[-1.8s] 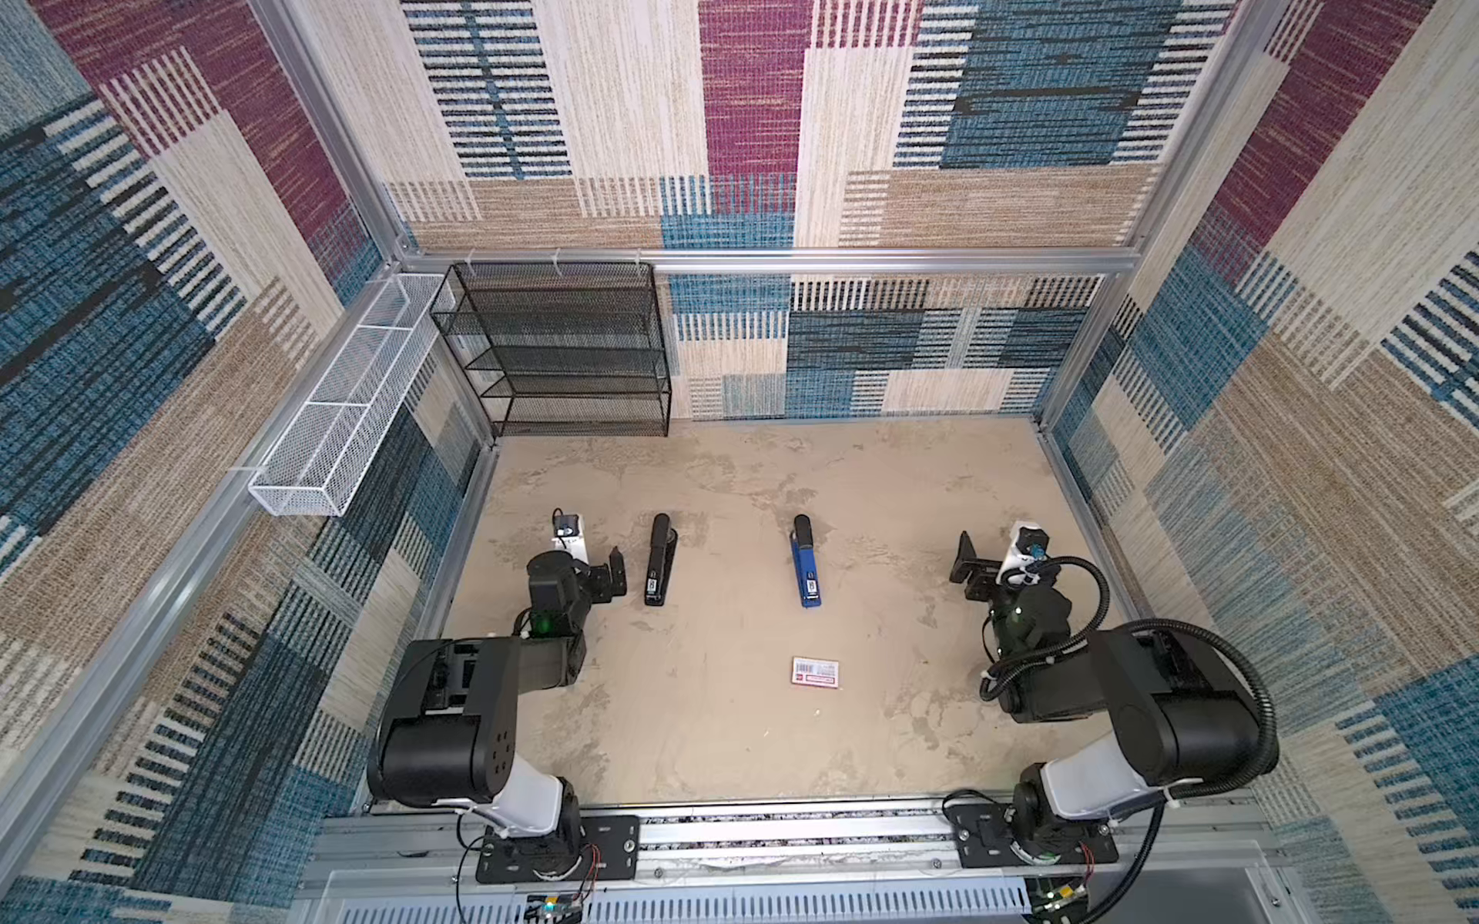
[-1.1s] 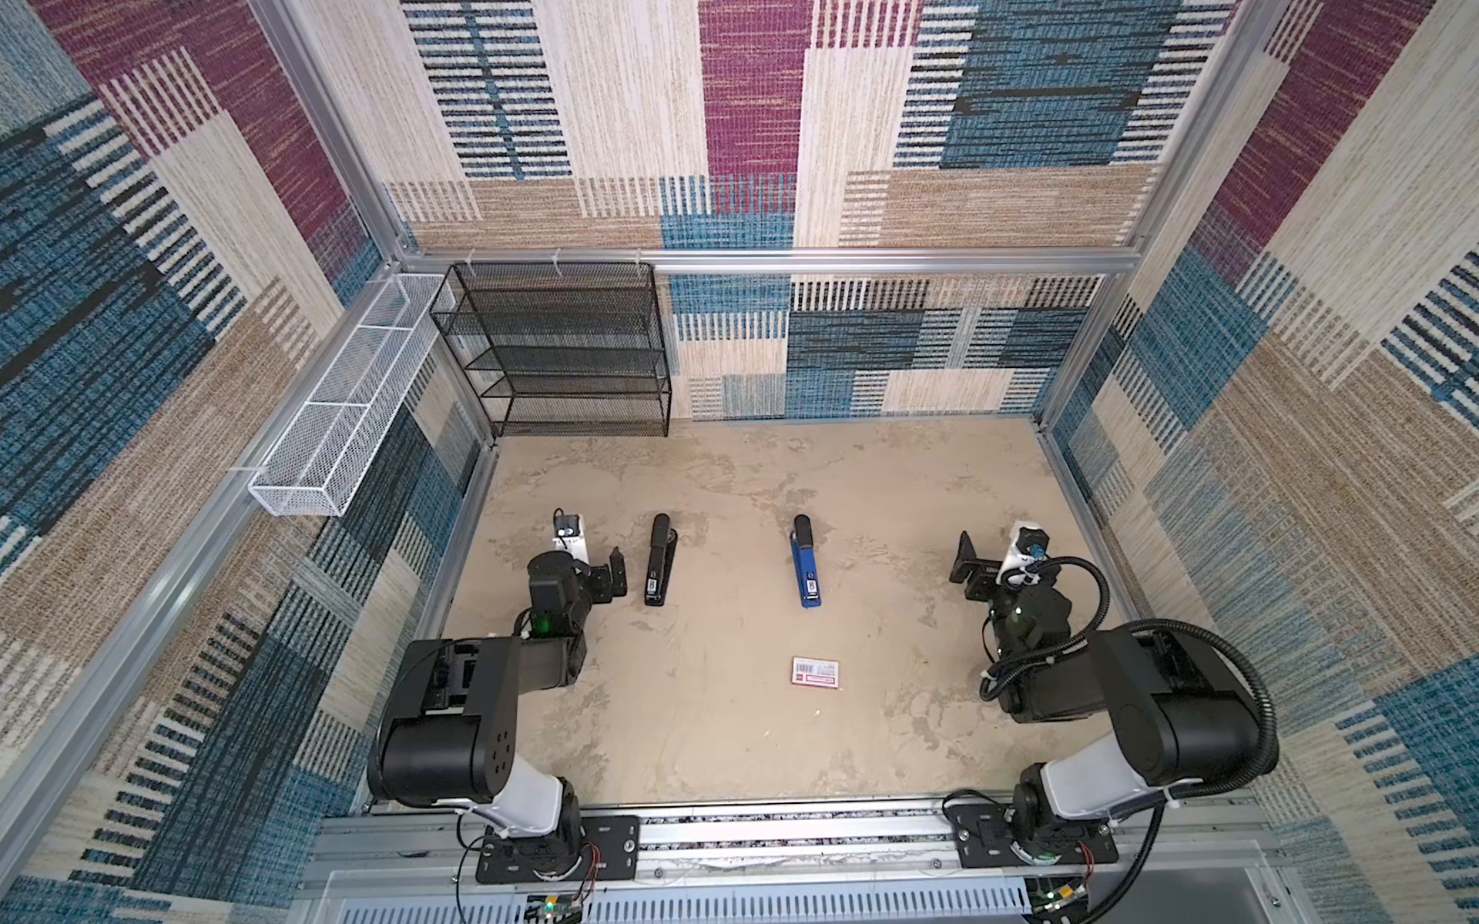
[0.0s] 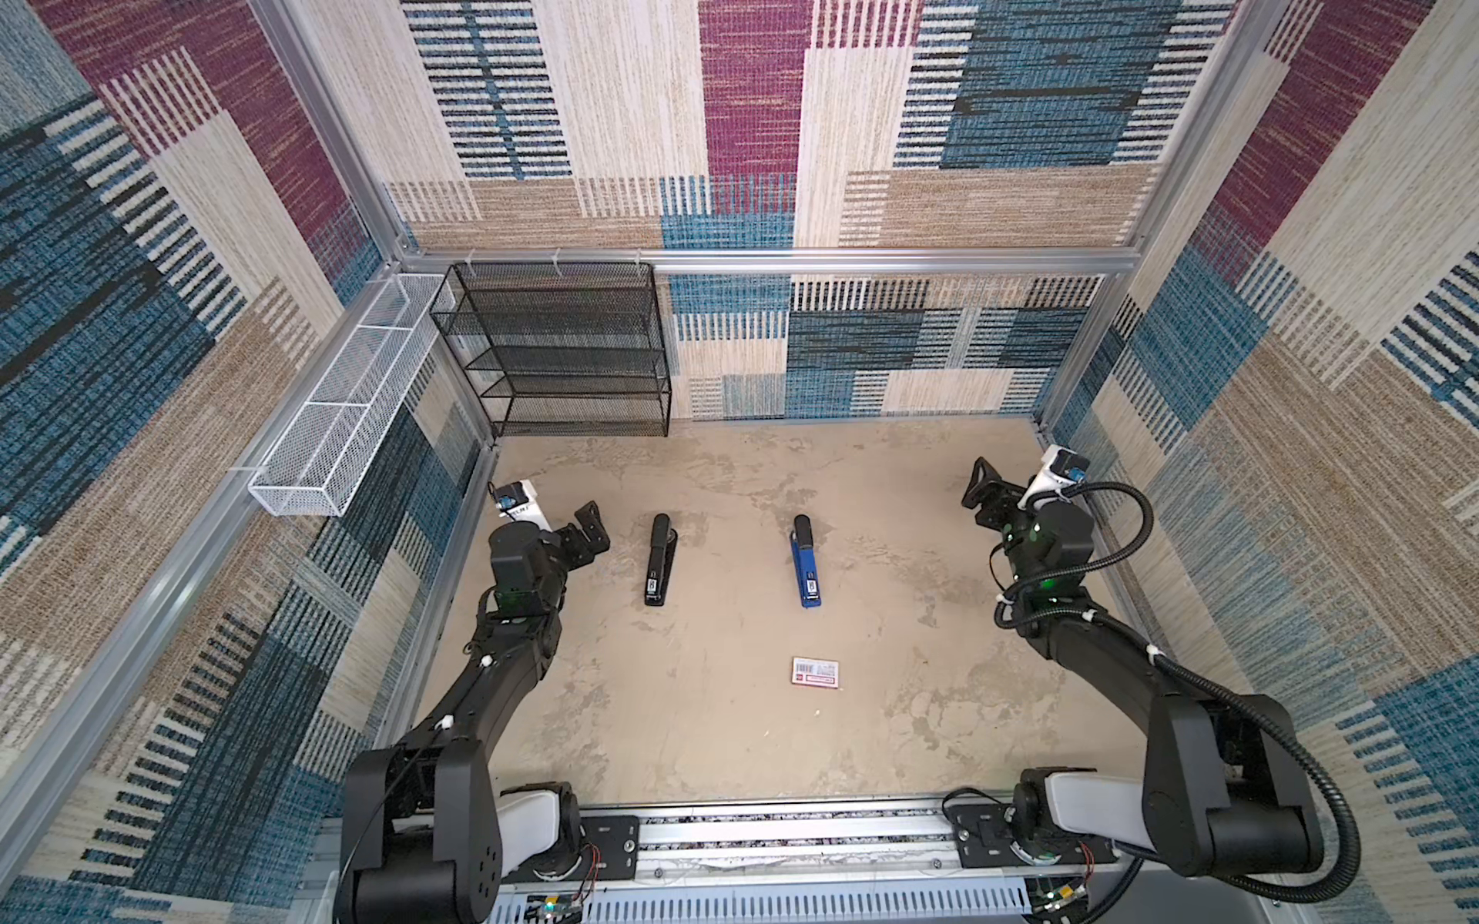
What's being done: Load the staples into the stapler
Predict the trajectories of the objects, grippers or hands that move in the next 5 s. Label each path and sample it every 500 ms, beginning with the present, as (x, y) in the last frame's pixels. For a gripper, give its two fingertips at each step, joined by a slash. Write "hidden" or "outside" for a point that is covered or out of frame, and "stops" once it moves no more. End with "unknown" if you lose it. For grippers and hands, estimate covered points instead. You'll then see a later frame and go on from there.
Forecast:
blue stapler: (804, 561) (804, 561) (804, 561) (804, 561) (803, 562) (784, 575) (779, 580) (782, 582) (788, 584) (797, 584) (800, 584)
robot's left gripper: (544, 527)/(595, 506) (628, 563)/(660, 548) (721, 592)/(752, 586) (784, 542)/(823, 539) (793, 537)/(818, 538) (784, 545)/(798, 549) (778, 549)/(801, 557) (787, 550)/(801, 555) (791, 546)/(806, 551) (799, 542)/(814, 546) (804, 541)/(819, 545)
robot's right gripper: (979, 461)/(1028, 478) (926, 502)/(951, 510) (866, 531)/(887, 536) (871, 558)/(894, 565) (873, 568)/(896, 574) (869, 565)/(891, 573) (864, 565)/(886, 573) (854, 567)/(871, 574) (830, 558)/(839, 566) (821, 556)/(826, 564) (818, 554)/(821, 560)

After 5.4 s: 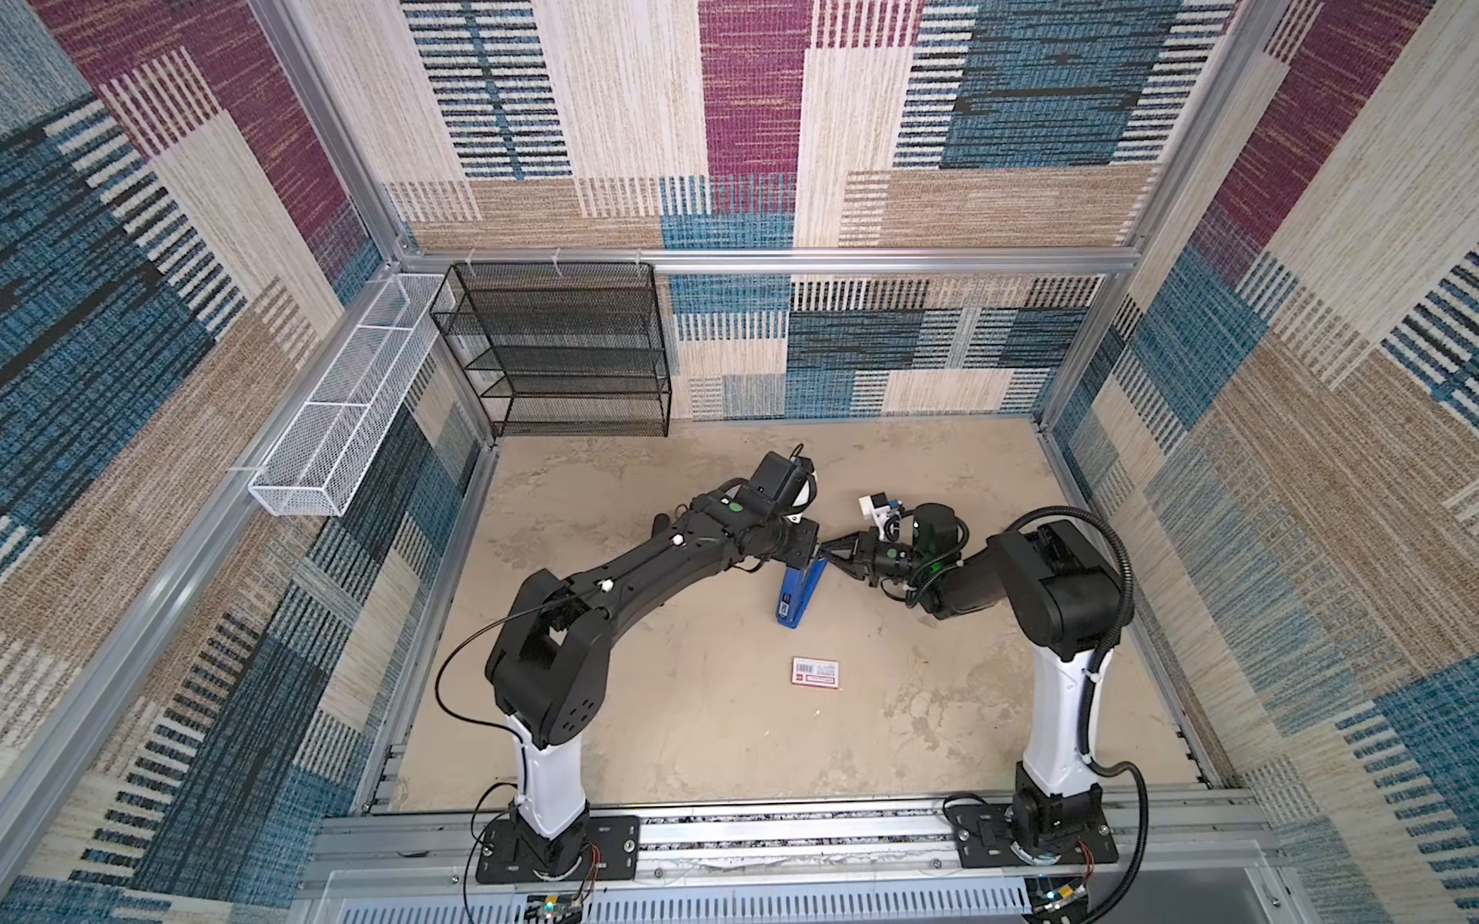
blue stapler: (802, 582) (806, 577) (807, 575) (810, 570) (814, 555) (818, 541) (830, 536) stops
robot's left gripper: (797, 540)/(812, 544) (780, 547)/(795, 552) (759, 576)/(774, 582) (744, 609)/(759, 615) (721, 629)/(735, 634) (757, 601)/(771, 606) (799, 585)/(814, 591) (762, 590)/(793, 602) (674, 577)/(716, 581) (624, 547)/(667, 542) (641, 526)/(677, 522)
robot's right gripper: (820, 547)/(821, 549) (840, 538)/(841, 540) (845, 532)/(845, 534) (849, 524)/(849, 526) (858, 513)/(861, 520) (871, 542)/(876, 551) (896, 554)/(902, 563) (895, 546)/(904, 557) (835, 550)/(847, 555) (785, 579)/(799, 579) (781, 587)/(795, 587)

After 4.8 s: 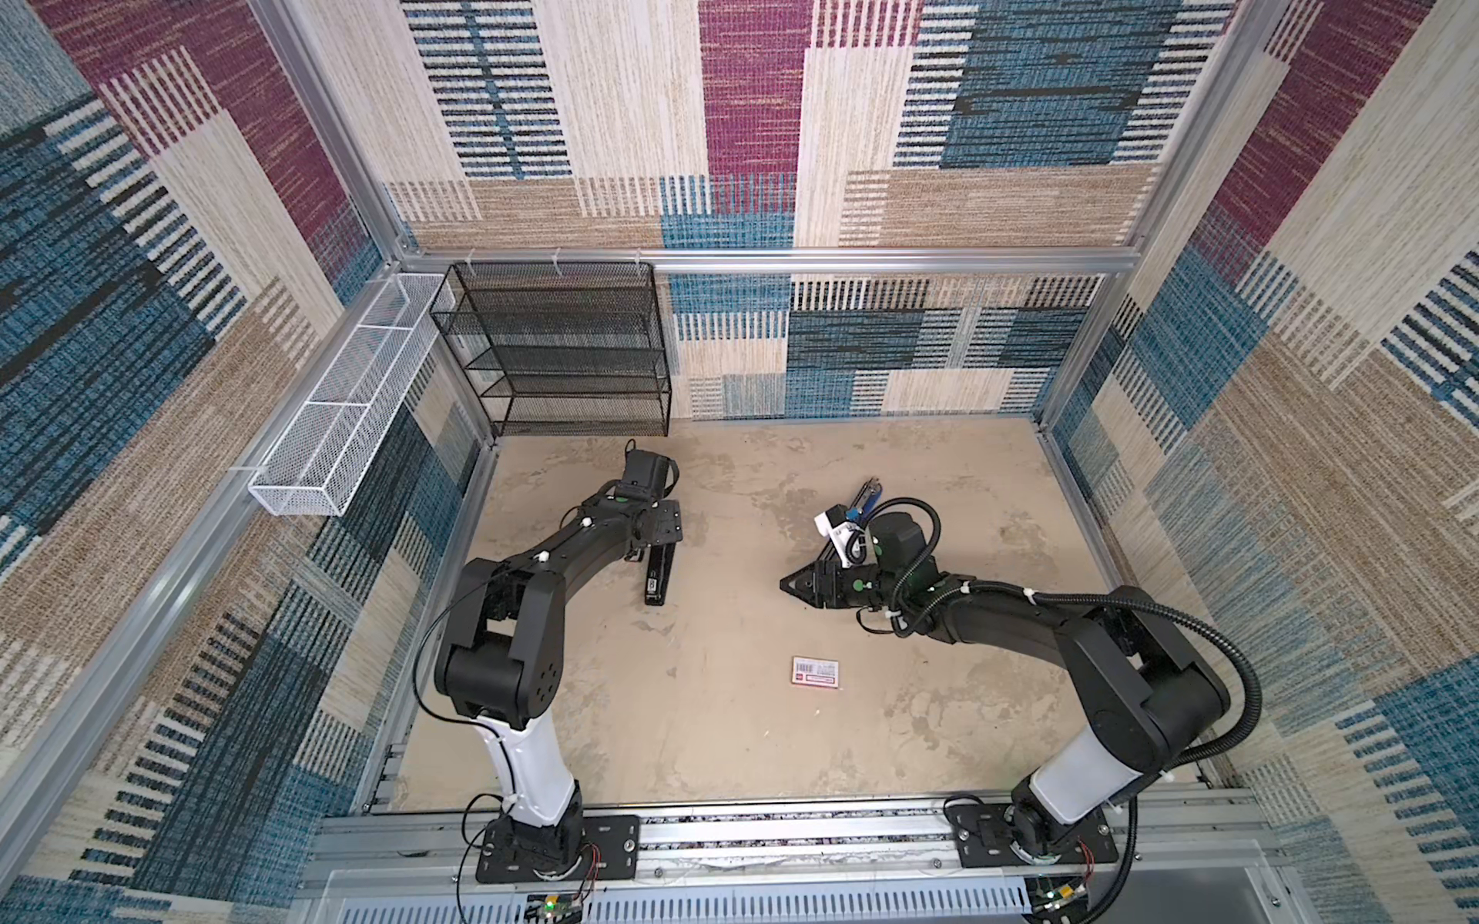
black stapler: (661, 559) (661, 559) (680, 569) (712, 591) (714, 592) (716, 594) (716, 596) (718, 596) (719, 594) (723, 587) (721, 582)
robot's left gripper: (630, 529)/(669, 524) (650, 530)/(678, 527) (672, 542)/(687, 541) (705, 562)/(723, 564) (711, 558)/(728, 559) (711, 556)/(726, 558) (713, 555)/(729, 557) (719, 554)/(735, 556) (710, 559)/(726, 561) (697, 568)/(714, 570) (684, 605)/(701, 607)
robot's right gripper: (782, 584)/(796, 585) (780, 585)/(794, 586) (776, 583)/(790, 584) (776, 584)/(790, 585) (777, 573)/(793, 574) (762, 557)/(773, 559) (742, 553)/(751, 556) (735, 557)/(738, 559) (734, 552)/(735, 553) (754, 538)/(755, 539) (757, 525)/(758, 527)

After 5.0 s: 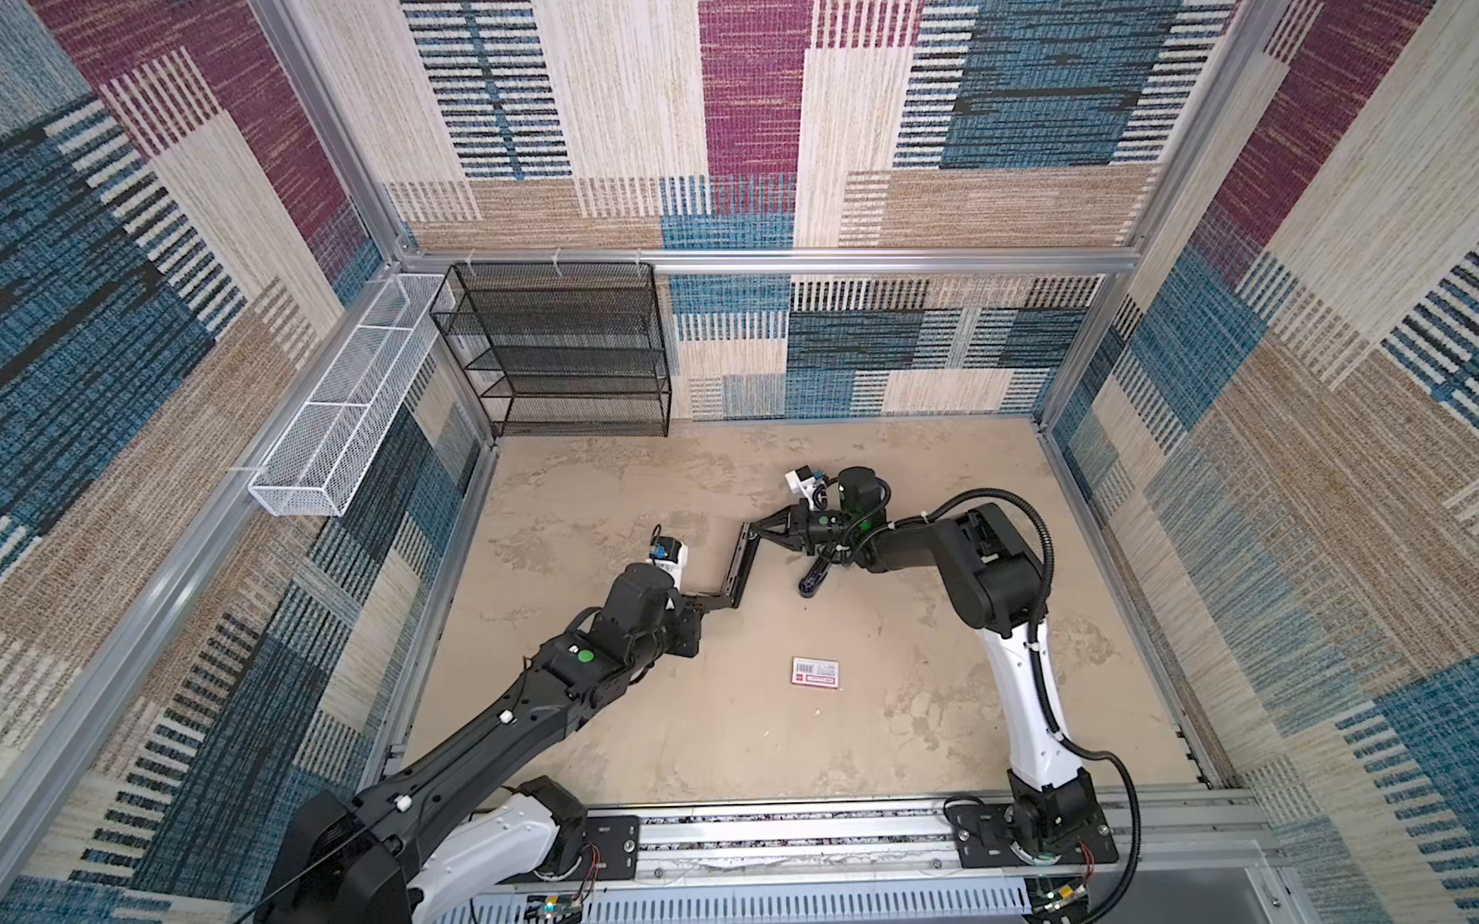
robot's left gripper: (684, 605)/(701, 607) (681, 638)/(697, 639) (681, 646)/(698, 647) (663, 676)/(686, 676) (664, 668)/(688, 666) (687, 656)/(712, 654) (735, 641)/(759, 642) (714, 634)/(739, 635) (659, 605)/(684, 603) (667, 586)/(698, 583) (670, 615)/(706, 602)
robot's right gripper: (757, 525)/(758, 527) (754, 527)/(754, 528) (754, 525)/(754, 526) (764, 506)/(765, 508) (767, 502)/(773, 509) (783, 497)/(795, 505) (796, 504)/(812, 510) (782, 491)/(814, 499) (739, 486)/(763, 488) (758, 550)/(778, 550) (740, 608)/(761, 604)

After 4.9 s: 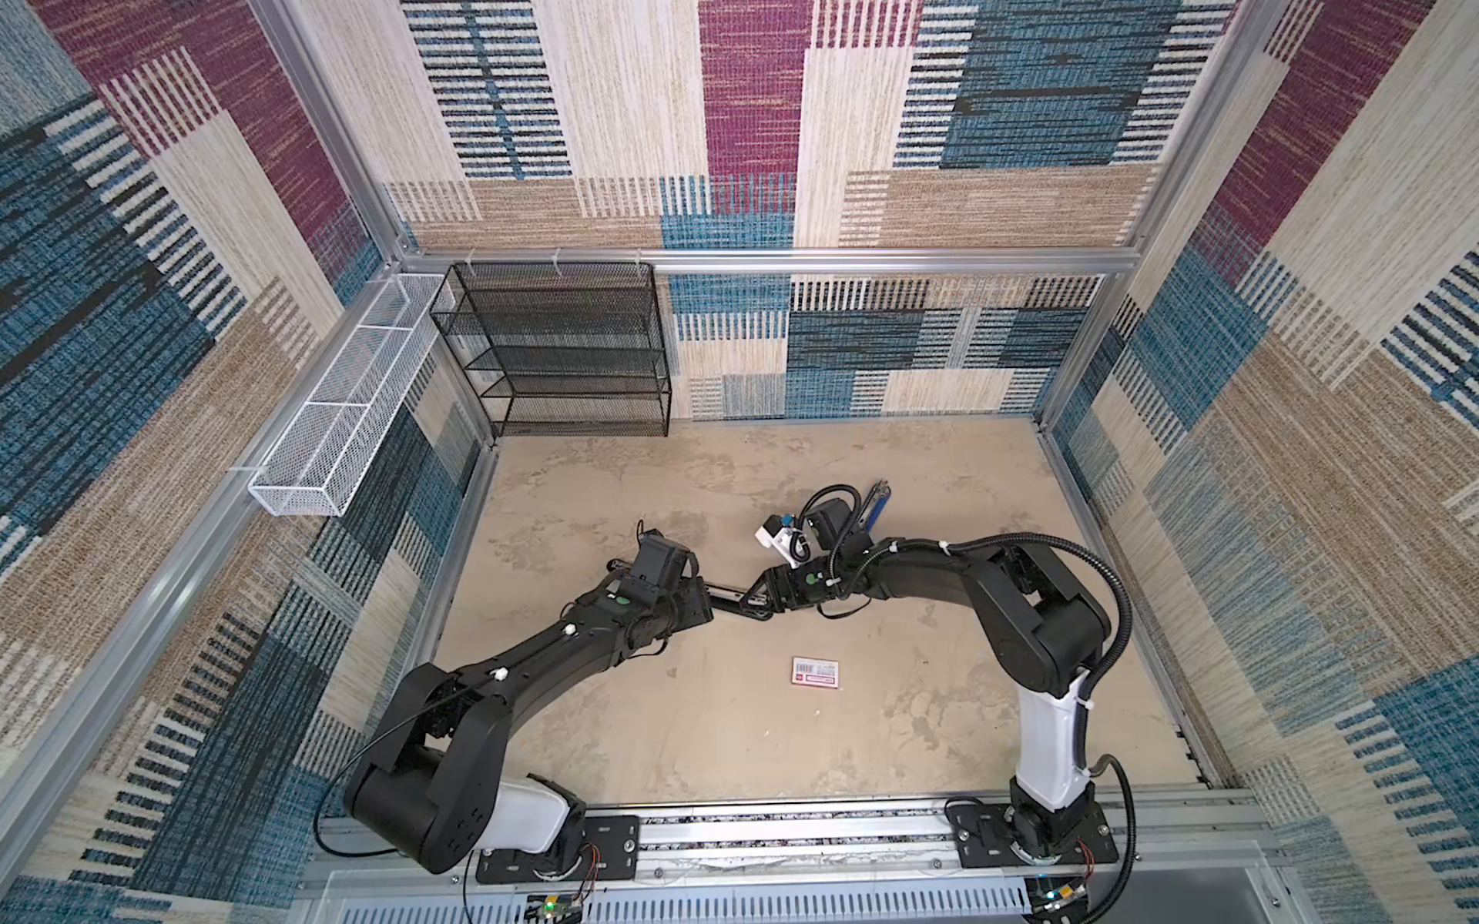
black stapler: (703, 594) (706, 592) (727, 581) (722, 574) (724, 564) (715, 565) (705, 567) stops
robot's left gripper: (672, 610)/(707, 599) (683, 604)/(719, 588) (708, 581)/(737, 569) (702, 575)/(737, 564) (719, 567)/(751, 554) (724, 566)/(745, 561) (680, 582)/(709, 582) (675, 586)/(710, 585) (672, 605)/(707, 600) stops
robot's right gripper: (742, 603)/(760, 601) (751, 594)/(775, 588) (775, 594)/(800, 589) (785, 590)/(810, 585) (789, 594)/(815, 589) (797, 586)/(823, 584) (809, 573)/(838, 573) (806, 583)/(840, 586) (753, 540)/(785, 540) (807, 487)/(851, 486) (822, 515)/(863, 515)

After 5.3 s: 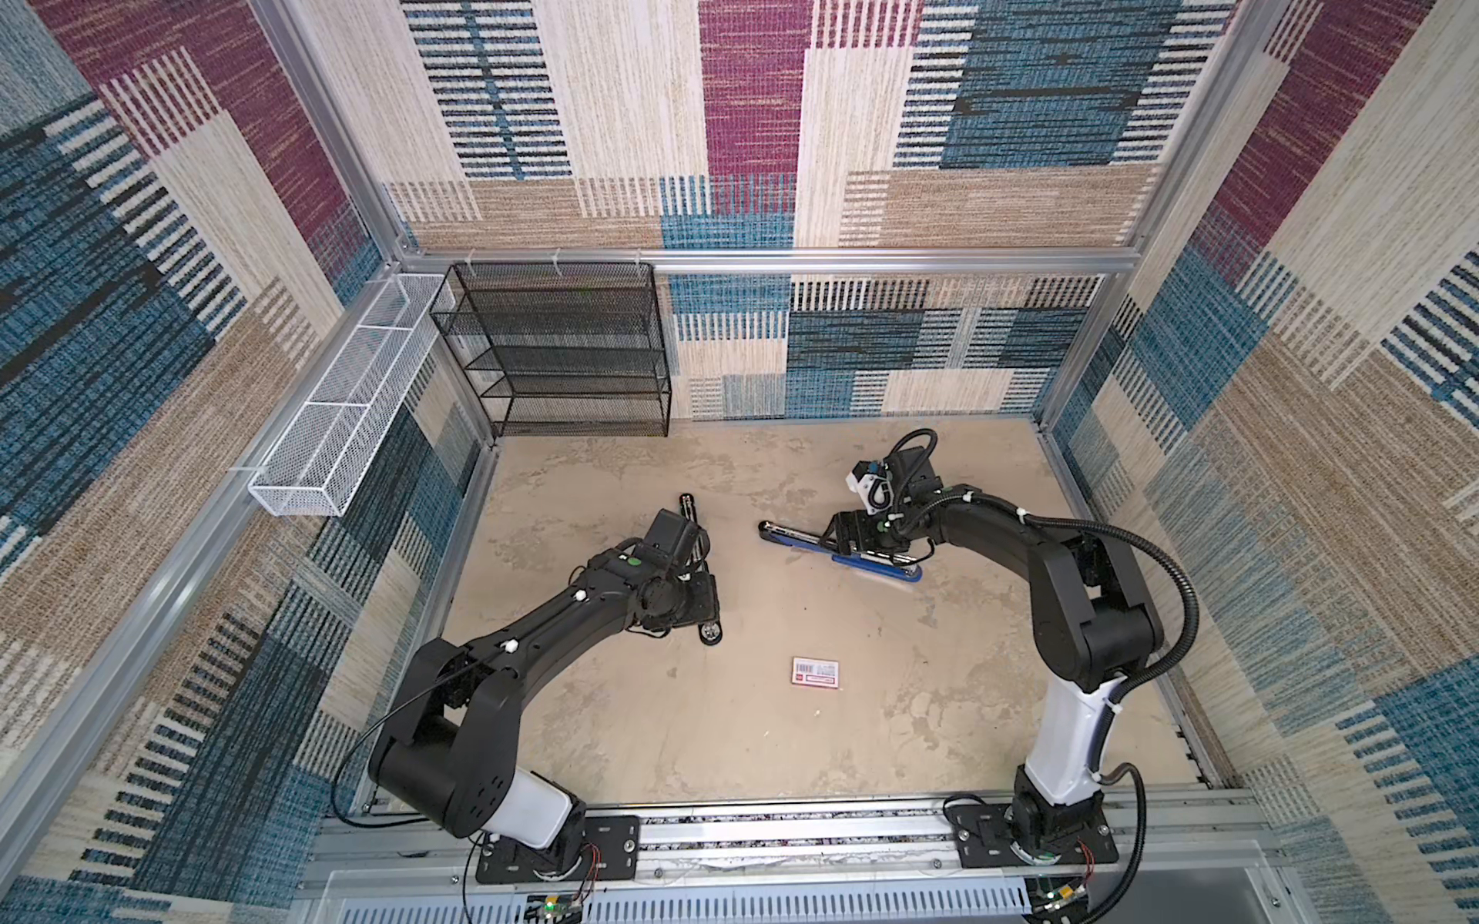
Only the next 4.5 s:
blue stapler: (839, 550) (826, 569) (819, 551) (814, 530) stops
black stapler: (698, 568) (698, 568) (698, 568) (704, 563) (720, 549) stops
red and white staple box: (813, 672) (813, 672) (813, 672) (813, 672) (813, 672) (813, 672) (813, 672) (810, 674) (793, 681) (780, 687)
robot's left gripper: (683, 614)/(718, 607) (684, 609)/(718, 602) (690, 603)/(723, 597) (694, 598)/(722, 594) (715, 576)/(732, 577) (711, 567)/(741, 570) (700, 605)/(732, 607) (688, 672)/(718, 670) (697, 675)/(721, 671) (721, 686)/(748, 683)
robot's right gripper: (821, 543)/(860, 542) (806, 566)/(828, 562) (806, 534)/(819, 532) (800, 504)/(814, 503) (806, 522)/(821, 521) (805, 510)/(836, 509) (838, 574)/(868, 573) (832, 656)/(858, 654) (800, 677)/(818, 674) (785, 679)/(804, 675)

